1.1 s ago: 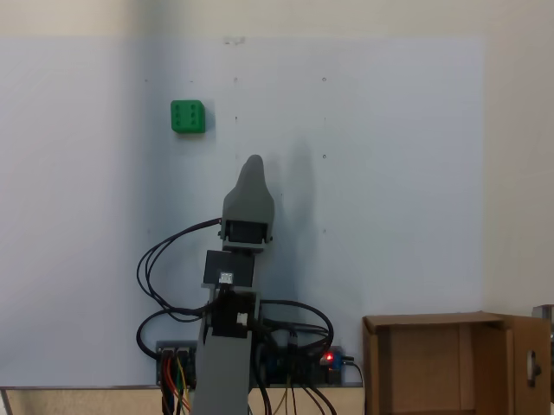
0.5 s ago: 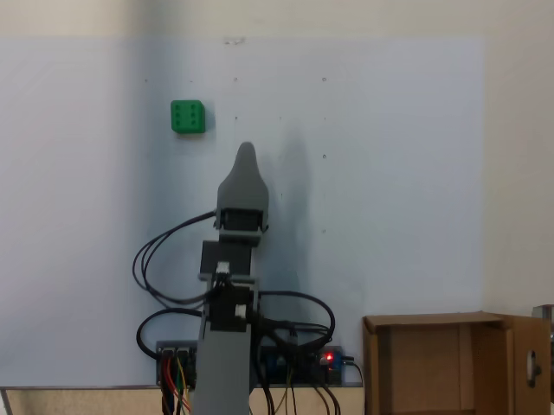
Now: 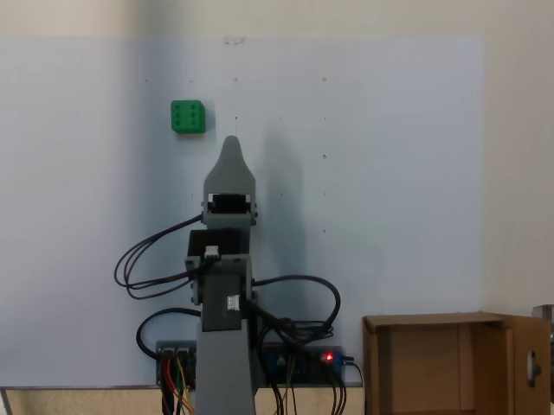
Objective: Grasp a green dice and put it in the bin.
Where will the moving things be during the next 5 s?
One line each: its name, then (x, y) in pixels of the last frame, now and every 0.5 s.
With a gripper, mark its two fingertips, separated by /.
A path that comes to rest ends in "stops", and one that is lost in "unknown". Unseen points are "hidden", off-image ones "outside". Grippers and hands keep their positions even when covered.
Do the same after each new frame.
green dice: (188, 117) (188, 117) (188, 117) (188, 117) (188, 117) (188, 117) (188, 117) (188, 117) (188, 117) (192, 118) (211, 111)
grey robot gripper: (231, 137)/(231, 143) (224, 147)/(224, 154) (228, 152)/(227, 164) (202, 112)/(201, 142) (172, 90)/(173, 136) (172, 86)/(173, 141) (185, 87)/(183, 142) (191, 92)/(188, 140) (192, 99)/(189, 137) (194, 103)/(192, 133) (217, 95)/(211, 124)

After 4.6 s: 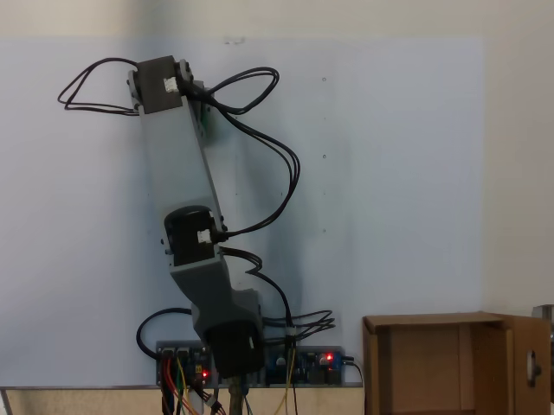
green dice: (193, 118) (216, 109) (239, 99) (330, 131) (442, 272) (458, 364) (407, 382) (395, 383) stops
grey robot gripper: (195, 104)/(192, 132) (222, 93)/(215, 122) (249, 82)/(239, 112) (347, 117)/(327, 143) (460, 276)/(428, 283) (475, 373)/(440, 372) (496, 394)/(449, 390) (524, 292)/(491, 297) (496, 204)/(480, 216) (387, 179)/(378, 188) (278, 154)/(275, 161)

